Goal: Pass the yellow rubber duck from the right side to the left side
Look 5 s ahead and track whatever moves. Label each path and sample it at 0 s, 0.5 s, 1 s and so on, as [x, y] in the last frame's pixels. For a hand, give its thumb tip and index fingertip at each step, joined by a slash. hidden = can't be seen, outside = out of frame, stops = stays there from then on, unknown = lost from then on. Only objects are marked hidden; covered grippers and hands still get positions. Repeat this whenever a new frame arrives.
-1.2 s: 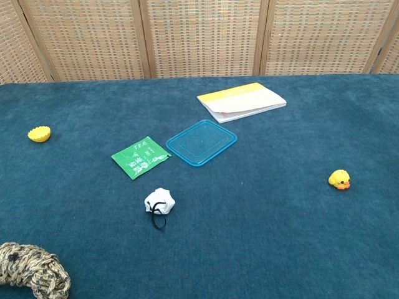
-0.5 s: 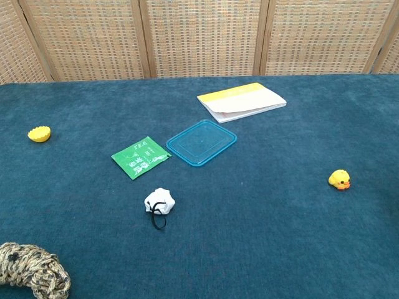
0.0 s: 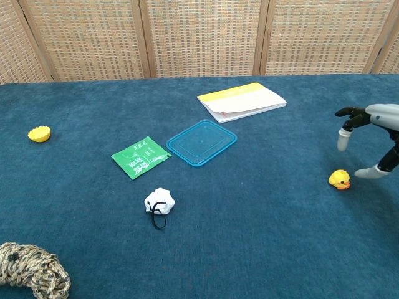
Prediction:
yellow rubber duck: [340, 179] [340, 179] [340, 179] [332, 176] [265, 150] [178, 164] [168, 179] stops
left robot hand: outside outside outside outside outside outside outside outside outside [25, 148]/[70, 72] [123, 167]/[162, 139]
right robot hand: [357, 174]/[341, 149] [341, 183]/[330, 164] [345, 187]/[335, 169] [336, 184]/[329, 167] [271, 158]/[262, 141] [181, 171]/[175, 156] [172, 180]/[164, 164] [193, 141]/[169, 107] [349, 98]/[316, 34] outside outside

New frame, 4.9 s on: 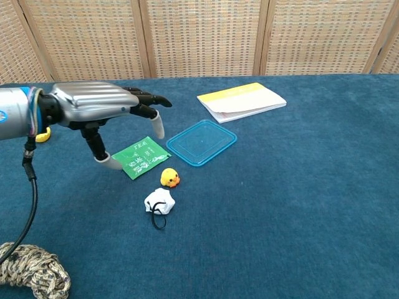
yellow rubber duck: [170, 178] [170, 178] [170, 178] [170, 178] [166, 161] [89, 108] [42, 113] [31, 127] [35, 128] [38, 131] [38, 131]
left robot hand: [120, 167]/[161, 136] [142, 170]/[169, 153] [156, 183]/[180, 167] [162, 184]/[178, 174] [160, 167]/[174, 157] [84, 113]/[95, 104] [39, 118]/[48, 109] [27, 131]/[36, 123] [32, 133]/[41, 124] [25, 118]/[47, 72] outside

